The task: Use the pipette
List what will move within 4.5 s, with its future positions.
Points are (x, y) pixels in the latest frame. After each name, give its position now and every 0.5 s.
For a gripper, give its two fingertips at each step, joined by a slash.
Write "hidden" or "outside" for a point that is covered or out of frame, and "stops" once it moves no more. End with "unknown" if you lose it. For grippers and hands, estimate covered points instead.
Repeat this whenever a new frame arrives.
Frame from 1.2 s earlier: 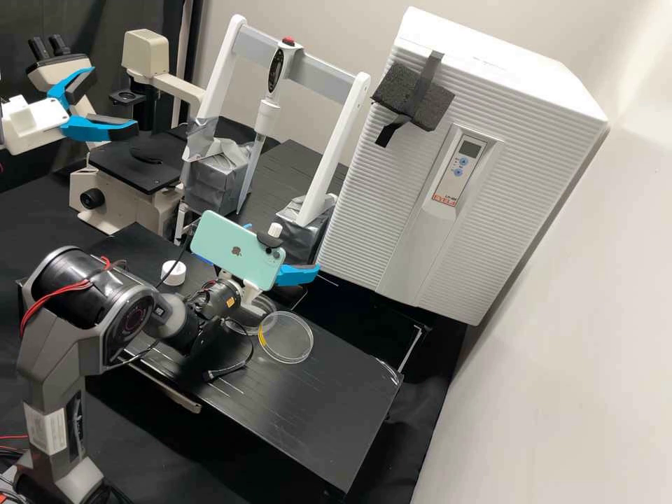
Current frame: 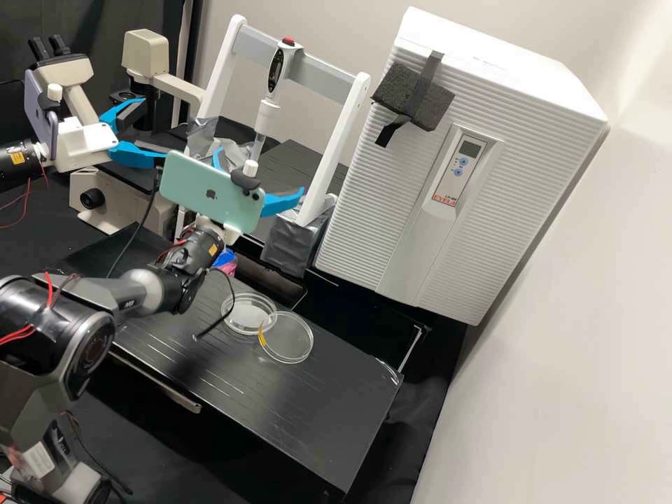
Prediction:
robot's left gripper: (164, 155)/(131, 106) (163, 166)/(129, 117) (163, 170)/(128, 122) (165, 169)/(129, 121) (165, 170)/(130, 123) stops
robot's right gripper: (300, 194)/(225, 155) (306, 141)/(230, 107) (286, 123)/(267, 115) (288, 117)/(269, 109) (288, 113)/(269, 105) (286, 112)/(267, 104) (282, 112)/(263, 104) (281, 111)/(262, 103) (281, 107)/(262, 99) (293, 88)/(273, 78)

